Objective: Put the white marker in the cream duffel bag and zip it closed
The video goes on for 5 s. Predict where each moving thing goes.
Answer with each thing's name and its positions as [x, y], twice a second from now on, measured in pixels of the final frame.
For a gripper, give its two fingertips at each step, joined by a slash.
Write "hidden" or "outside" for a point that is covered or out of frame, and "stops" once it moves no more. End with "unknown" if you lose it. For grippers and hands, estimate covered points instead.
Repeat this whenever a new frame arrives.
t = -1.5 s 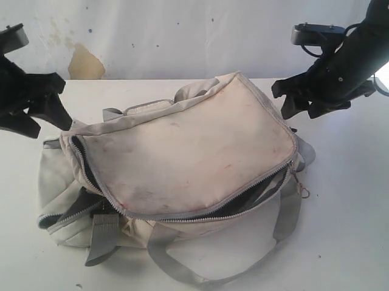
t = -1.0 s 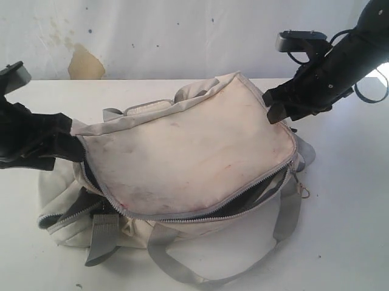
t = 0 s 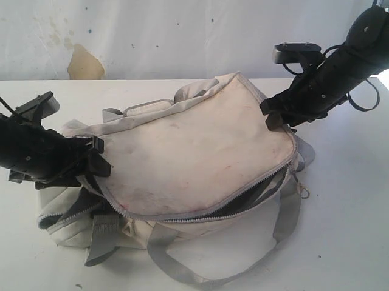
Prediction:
cream duffel bag: [175, 165] [180, 162] [185, 159] [188, 156] [188, 156] [188, 156] [188, 156] [187, 155] [184, 154] [182, 153] [181, 153]
robot's left gripper: [83, 182]/[114, 172] [113, 176]/[115, 175] [90, 124]/[92, 123] [72, 110]/[96, 102] [115, 125]/[131, 122] [242, 176]/[264, 179] [260, 189]/[286, 195] [271, 178]/[297, 183] [285, 186]/[312, 182] [269, 195]/[294, 192] [265, 173]/[290, 169]
robot's right gripper: [268, 127]/[288, 124] [271, 135]/[285, 133] [275, 133]/[278, 134] [296, 136]/[300, 137] [283, 130]/[286, 132] [280, 133]/[283, 133] [274, 129]/[277, 129] [263, 117]/[266, 118] [254, 110]/[256, 112] [247, 106]/[250, 108] [247, 105]/[249, 107]

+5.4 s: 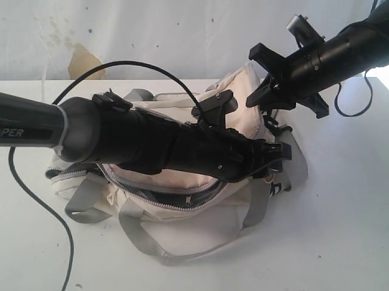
cream duffel bag: [180, 152] [179, 151] [178, 151] [180, 153] [182, 152] [185, 151] [187, 150] [184, 148] [188, 149] stops
robot's left gripper: [264, 169]/[290, 165] [258, 166]/[283, 162] [253, 158]/[263, 157] [263, 188]/[263, 188] [211, 230]/[211, 230] [130, 210]/[131, 210] [73, 185]/[73, 185] [51, 167]/[52, 167] [92, 177]/[93, 177] [100, 164]/[100, 164] [102, 148]/[102, 148]
robot's right gripper: [246, 105]/[249, 107] [246, 105]/[248, 106] [246, 104]/[248, 105] [255, 116]/[258, 118] [262, 122]/[265, 123] [276, 119]/[279, 120] [284, 117]/[286, 118] [278, 119]/[280, 119] [280, 115]/[307, 115] [267, 108]/[289, 105] [220, 148]/[229, 136]

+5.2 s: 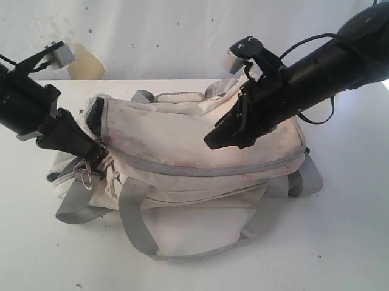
cream duffel bag: [190, 150] [190, 150] [190, 150] [189, 150] [189, 150] [188, 150] [183, 151] [172, 156] stops
robot's left gripper: [99, 156]/[99, 156] [102, 159]/[103, 159] [101, 160]/[101, 160] [101, 161]/[101, 161] [90, 143]/[90, 143] [78, 132]/[78, 132] [61, 99]/[61, 99] [62, 79]/[62, 79] [37, 55]/[70, 76] [17, 79]/[32, 82] outside
robot's right gripper: [206, 145]/[216, 131] [158, 174]/[166, 144] [124, 177]/[133, 144] [125, 171]/[130, 156] [136, 169]/[137, 166] [137, 165]/[139, 163] [145, 170]/[146, 167] [147, 155]/[149, 153] [134, 174]/[164, 150] [153, 172]/[192, 159] [241, 168]/[241, 167]

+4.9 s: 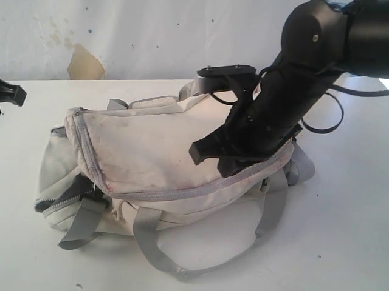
robot's right gripper: [221, 174]/[224, 173] [305, 166]/[305, 166] [348, 163]/[348, 163] [373, 123]/[374, 123] outside outside outside outside outside outside outside

